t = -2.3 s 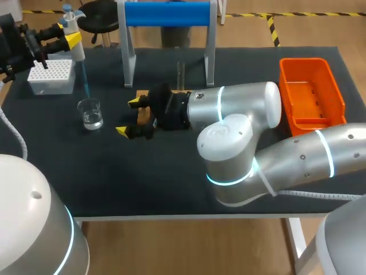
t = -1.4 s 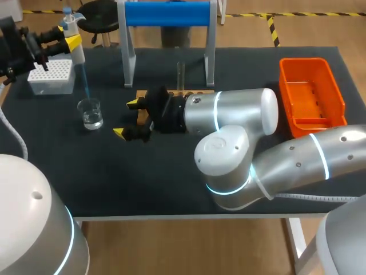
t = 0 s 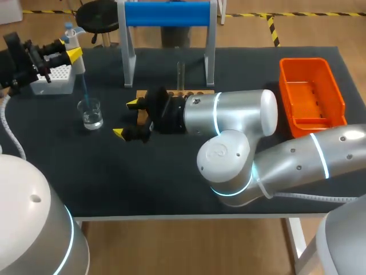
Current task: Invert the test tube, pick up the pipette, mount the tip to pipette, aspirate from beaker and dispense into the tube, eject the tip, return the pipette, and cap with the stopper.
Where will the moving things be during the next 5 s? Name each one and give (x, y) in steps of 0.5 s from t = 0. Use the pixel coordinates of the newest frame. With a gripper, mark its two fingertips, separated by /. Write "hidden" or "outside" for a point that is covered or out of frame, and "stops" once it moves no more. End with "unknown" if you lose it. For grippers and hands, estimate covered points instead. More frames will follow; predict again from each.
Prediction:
white pipette with blue tip: (77, 62) (80, 66) (81, 69) (81, 72) (82, 75) stops
robot's left gripper: (77, 42)/(80, 48) (81, 46)/(84, 52) (81, 51)/(84, 56) (81, 54)/(84, 60) (81, 57)/(84, 62) stops
robot's right gripper: (113, 131)/(125, 108) (113, 131)/(125, 108) (113, 131)/(125, 108) (113, 131)/(125, 108) (113, 131)/(125, 108) (113, 131)/(125, 108) (113, 131)/(125, 108) (113, 131)/(125, 108) (109, 124)/(121, 101) (115, 94)/(124, 68) (127, 75)/(127, 49)

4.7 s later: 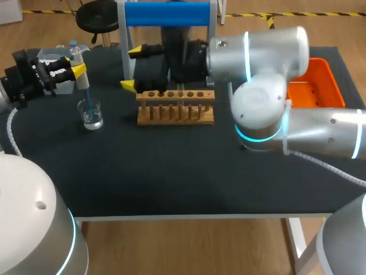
robot's right gripper: (120, 83)/(126, 57) (126, 68)/(124, 43) (111, 49)/(109, 39) (91, 34)/(91, 34) (74, 32)/(74, 32) (65, 33)/(65, 33) (64, 37)/(64, 37) (62, 39)/(62, 39) (62, 42)/(62, 42) (64, 47)/(64, 47) (65, 51)/(65, 51)

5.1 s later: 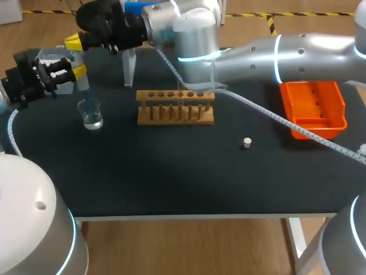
robot's right gripper: (64, 46)/(64, 46) (70, 25)/(67, 12) (118, 30)/(112, 7) (174, 44)/(169, 22) (193, 67)/(188, 44) (189, 79)/(183, 57) (179, 86)/(175, 66) (172, 89)/(171, 68) stops

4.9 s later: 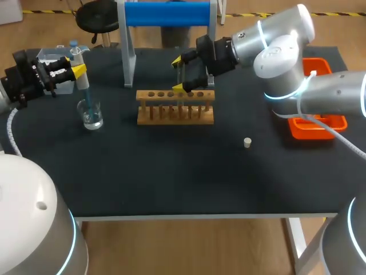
white pipette with blue tip: (81, 78) (81, 78) (81, 64) (94, 37) (122, 8) (150, 4) (170, 1) (178, 2) stops
robot's left gripper: (82, 59)/(85, 65) (81, 59)/(85, 65) (81, 45)/(85, 51) (94, 17)/(98, 23) outside outside outside outside stops

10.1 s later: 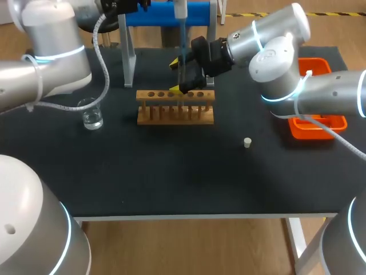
white pipette with blue tip: (181, 6) (179, 6) (178, 5) (180, 10) (180, 13) (181, 17) (180, 20) (180, 22) (180, 24) (180, 26) (180, 27)
robot's left gripper: outside outside outside outside outside outside outside/(188, 3) (186, 1)/(187, 6) (185, 3)/(186, 8) (186, 5)/(187, 10) (186, 6)/(187, 11)

